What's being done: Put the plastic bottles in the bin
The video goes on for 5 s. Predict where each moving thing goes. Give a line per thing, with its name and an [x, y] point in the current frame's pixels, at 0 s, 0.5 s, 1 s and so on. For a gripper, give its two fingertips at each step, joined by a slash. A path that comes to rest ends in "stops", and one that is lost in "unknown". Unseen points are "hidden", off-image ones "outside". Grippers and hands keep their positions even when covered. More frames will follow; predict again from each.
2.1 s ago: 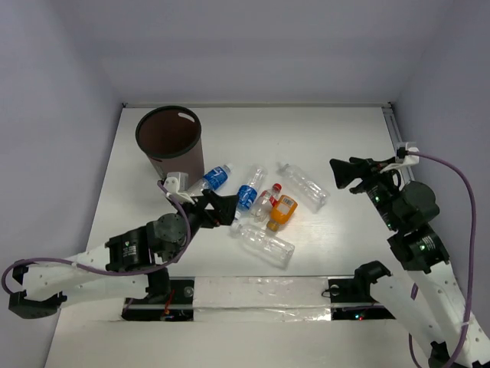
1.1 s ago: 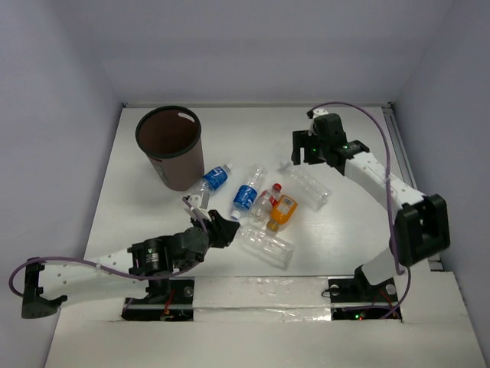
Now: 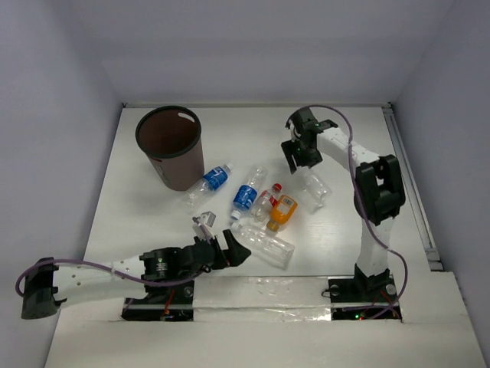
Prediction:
clear unlabelled bottle: [310, 183] [261, 132] [189, 107] [180, 96] [172, 110] [166, 132] [160, 145] stops
large clear unlabelled bottle: [264, 244] [264, 244] [264, 244] [264, 244] [264, 244] [264, 244] [264, 244] [264, 245] [261, 249] [255, 235] [238, 187]
left gripper: [228, 230]/[251, 252] [228, 227]/[252, 248] [229, 224]/[253, 243] [232, 223]/[256, 241] [235, 222]/[259, 240] [238, 220]/[262, 238] [240, 216]/[263, 233] [241, 214]/[263, 230] [236, 217]/[258, 234] [228, 206]/[251, 219] [208, 164]/[230, 166]
right gripper: [292, 172]/[313, 166] [245, 126]/[262, 121] [174, 99]/[191, 93] [167, 87]/[186, 80] [158, 100]/[179, 94] [167, 117]/[185, 108] [195, 135]/[210, 121] [225, 165]/[239, 149] [260, 183]/[273, 174] [284, 196]/[298, 199] [286, 201]/[304, 211]

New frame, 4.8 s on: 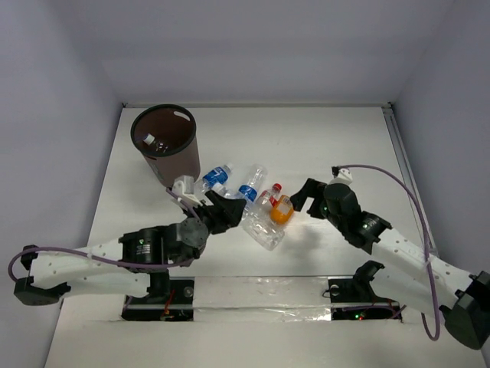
large clear unlabelled bottle: [251, 220] [219, 139] [183, 126] [165, 127] [165, 133] hidden hidden [159, 143] stops
orange bottle: [282, 212] [282, 212] [282, 213] [282, 214] [282, 214] [281, 214] [282, 221] [283, 222] [279, 219] [275, 216] [276, 213]
left gripper: [222, 193]/[246, 202] [186, 120]/[208, 114] [147, 106]/[185, 94] [141, 109]/[171, 107] [145, 116]/[175, 115] [128, 122]/[184, 106] [149, 143]/[198, 142] [169, 160]/[208, 156] [181, 173]/[217, 169] [181, 179]/[217, 176] [180, 179]/[218, 175]
right gripper: [291, 200]/[308, 211] [279, 202]/[299, 212] [277, 203]/[297, 213] [277, 204]/[296, 214] [278, 203]/[297, 214] [283, 201]/[299, 212] [278, 207]/[296, 218] [279, 200]/[299, 213] [285, 210]/[304, 222] [275, 210]/[294, 221] [275, 205]/[294, 217]

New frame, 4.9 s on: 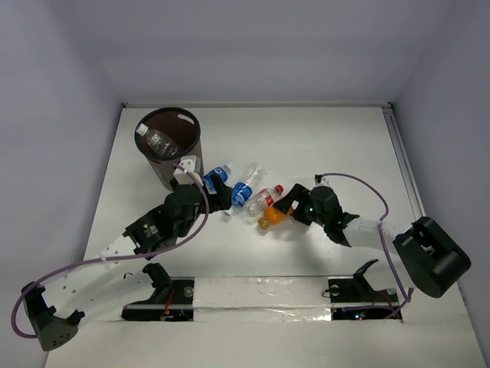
orange bottle: [275, 214] [279, 210] [287, 191] [276, 137] [214, 100] [177, 114] [182, 136] [184, 141] stops
left gripper: [181, 179]/[217, 176] [179, 179]/[220, 173] [180, 174]/[223, 167] [180, 173]/[222, 166] [180, 182]/[209, 179] [176, 193]/[196, 192] [180, 183]/[202, 188] [191, 168]/[228, 169] [205, 154]/[244, 159] [212, 151]/[248, 161] [212, 153]/[244, 165]
right gripper: [274, 206]/[292, 218] [280, 202]/[298, 212] [290, 184]/[305, 184] [278, 130]/[297, 124] [214, 94]/[234, 85] [174, 107]/[187, 96] [181, 129]/[180, 104] [257, 125]/[267, 118] [287, 153]/[299, 151] [291, 174]/[302, 172] [281, 181]/[297, 187]

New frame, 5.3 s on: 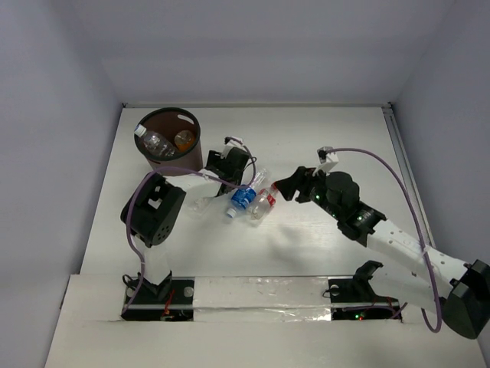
large clear unlabelled bottle: [156, 144] [156, 144] [156, 144] hidden hidden [156, 146] hidden hidden hidden hidden [162, 157]
blue-label bottle: [211, 189] [214, 179] [212, 141] [169, 100] [164, 99] [170, 109] [173, 125] [174, 139] [171, 135] stops
blue-label bottle: [248, 192] [248, 192] [248, 192] [248, 192] [248, 193] [248, 193] [247, 193] [246, 186] [241, 158] [233, 136] [200, 102]
left gripper: [212, 154]/[242, 167] [209, 146]/[241, 156] [201, 117]/[223, 110] [152, 83]/[175, 74] [149, 84]/[171, 76] [156, 98]/[178, 87] [158, 106]/[181, 94] [152, 106]/[178, 92] [138, 97]/[167, 86] [139, 129]/[164, 124] [137, 161]/[156, 158]
right gripper: [275, 185]/[294, 196] [266, 179]/[287, 191] [253, 166]/[273, 172] [252, 171]/[270, 175] [251, 176]/[268, 178] [248, 177]/[266, 179] [247, 177]/[265, 178] [247, 169]/[264, 172] [248, 144]/[263, 148] [239, 123]/[255, 119] [201, 91]/[215, 84]

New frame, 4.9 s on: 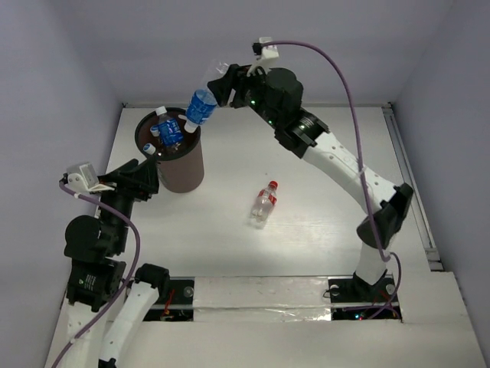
blue-label bottle: [205, 97] [183, 118] [172, 127] [173, 128] [174, 128] stops
red-label bottle with red cap: [264, 203] [264, 203] [264, 203] [264, 203] [264, 203] [264, 203] [265, 200] [269, 190] [164, 98] [141, 132] [148, 136]
left gripper: [136, 159]/[155, 157] [139, 165]/[160, 162] [141, 163]/[163, 161] [149, 149]/[171, 151] [183, 141]/[204, 140] [241, 152]/[268, 152] [251, 174]/[279, 175] [256, 178]/[278, 181] [147, 101]/[174, 100] [123, 123]/[146, 117] [127, 125]/[152, 114]
right gripper: [208, 84]/[224, 79] [177, 112]/[190, 104] [162, 126]/[183, 125] [168, 127]/[185, 115] [245, 130]/[258, 127] [322, 154]/[340, 157] [316, 160]/[336, 161] [311, 163]/[331, 163] [305, 164]/[326, 164] [302, 166]/[324, 166] [300, 168]/[320, 168]

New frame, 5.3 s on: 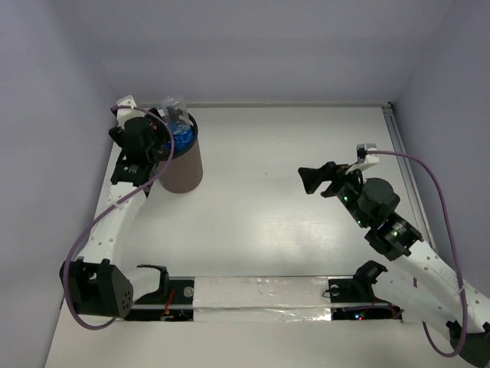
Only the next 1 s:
left gripper: [130, 127]/[155, 112] [109, 133]/[146, 109] [108, 148]/[141, 133]
right gripper: [299, 169]/[318, 169] [298, 170]/[317, 168] [317, 168]/[334, 164]

